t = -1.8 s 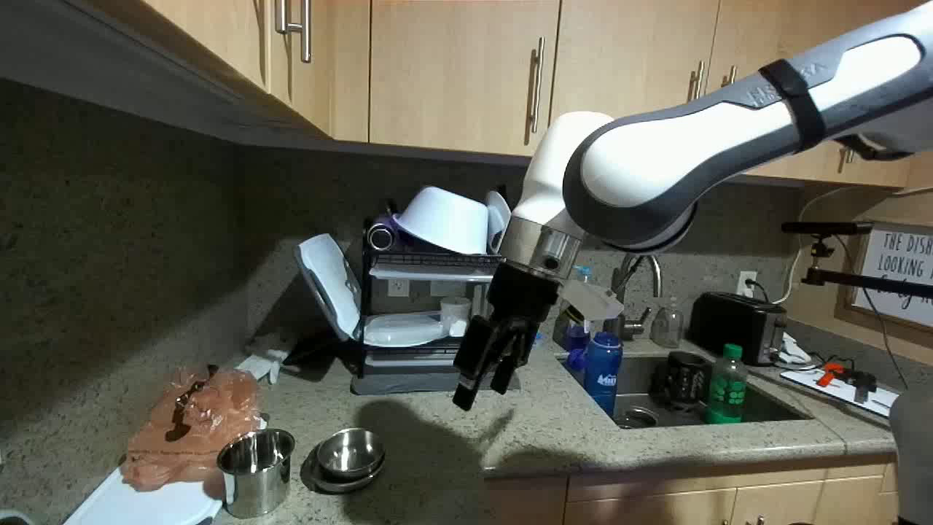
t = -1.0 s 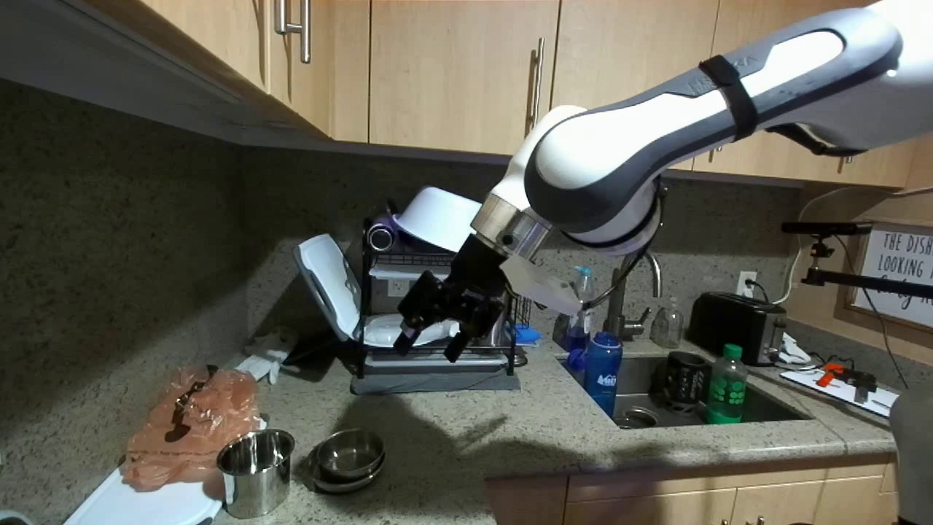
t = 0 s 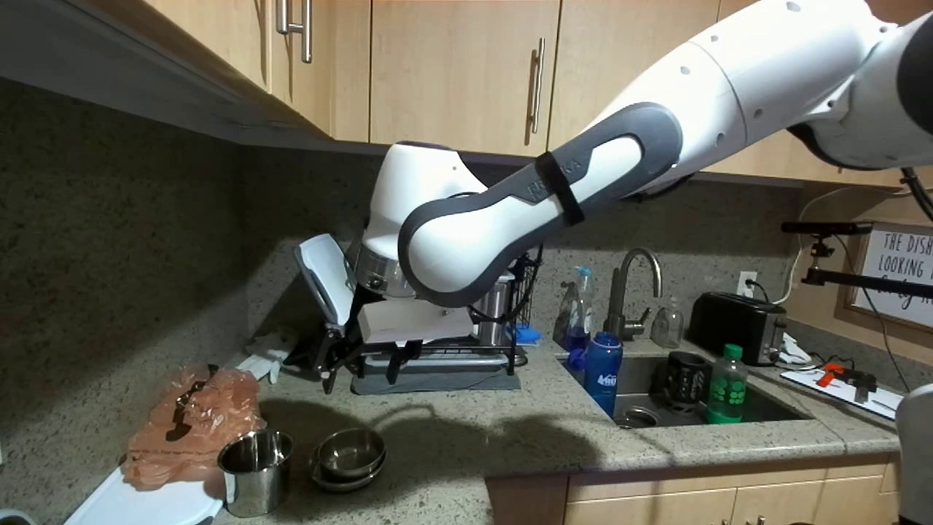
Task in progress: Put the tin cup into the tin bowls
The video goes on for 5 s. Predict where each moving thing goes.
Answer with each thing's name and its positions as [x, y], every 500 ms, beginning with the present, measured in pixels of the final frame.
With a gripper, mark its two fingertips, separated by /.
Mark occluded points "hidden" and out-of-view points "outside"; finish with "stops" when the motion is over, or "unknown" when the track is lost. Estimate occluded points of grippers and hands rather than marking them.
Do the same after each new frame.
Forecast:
gripper: [387, 378]/[330, 386] [384, 400]/[327, 411] [378, 401]/[322, 408] [356, 418]/[301, 422] [340, 423]/[284, 428] [337, 430]/[280, 437] [328, 433]/[282, 441] [310, 435]/[292, 438] [302, 434]/[294, 435] [312, 429]/[282, 433] [325, 422]/[269, 430]

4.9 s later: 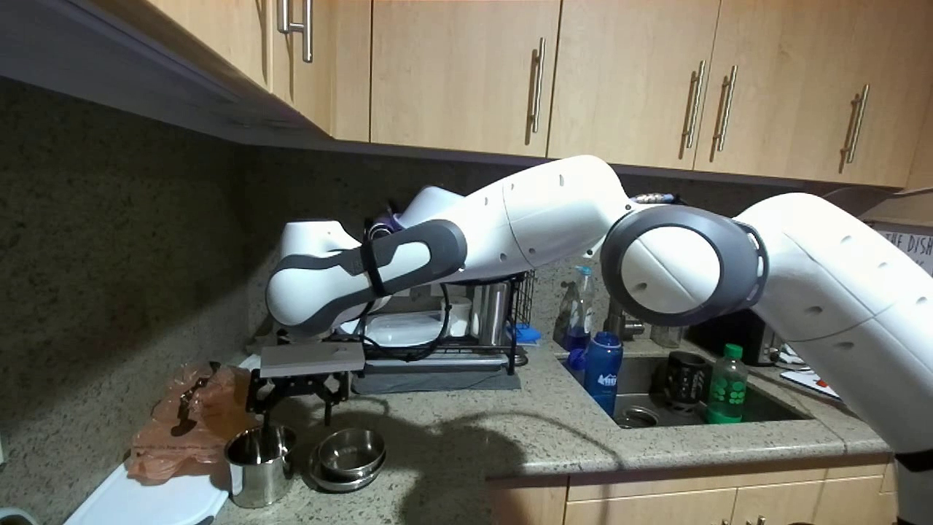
tin cup: [261, 467] [261, 467] [261, 467] [261, 467] [261, 467] [260, 466] [259, 464] [251, 451] [248, 430] [299, 440] [347, 443]
gripper: [325, 422]/[269, 430] [325, 424]/[269, 433] [325, 430]/[269, 440] [324, 431]/[268, 441] [325, 434]/[269, 444] [316, 442]/[279, 450] [299, 444]/[292, 445] [290, 432]/[286, 433] [288, 414]/[283, 414] [330, 421]/[326, 421] [383, 434]/[378, 434]

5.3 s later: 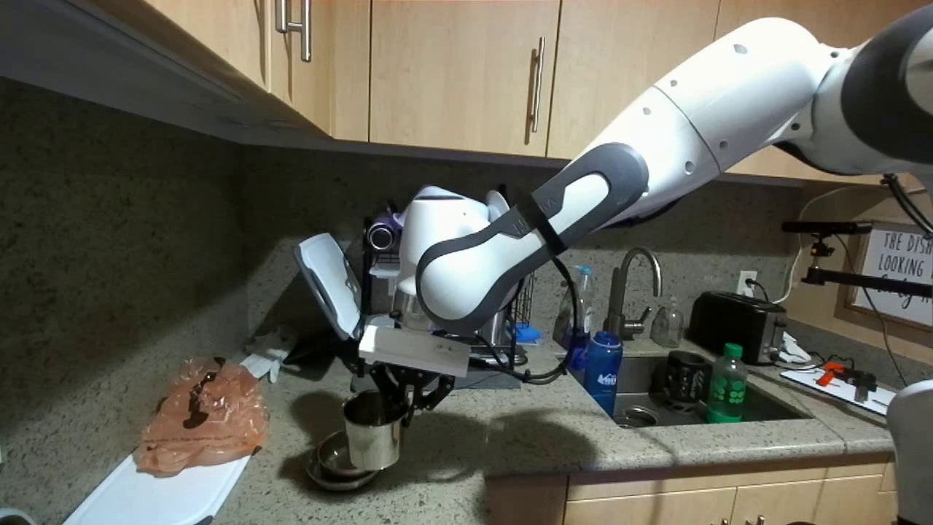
tin cup: [373, 430] [379, 415] [355, 413] [330, 419] [319, 427] [320, 428] [326, 431] [332, 435] [342, 436] [353, 441] [358, 447]
gripper: [406, 423]/[402, 423] [411, 410]/[407, 409] [386, 402]/[382, 401] [360, 417]/[356, 416] [351, 422]/[348, 421] [351, 422]/[348, 422] [353, 428]/[349, 427] [364, 430]/[360, 429] [372, 430]/[368, 429] [386, 440]/[383, 439] [395, 443]/[383, 440]

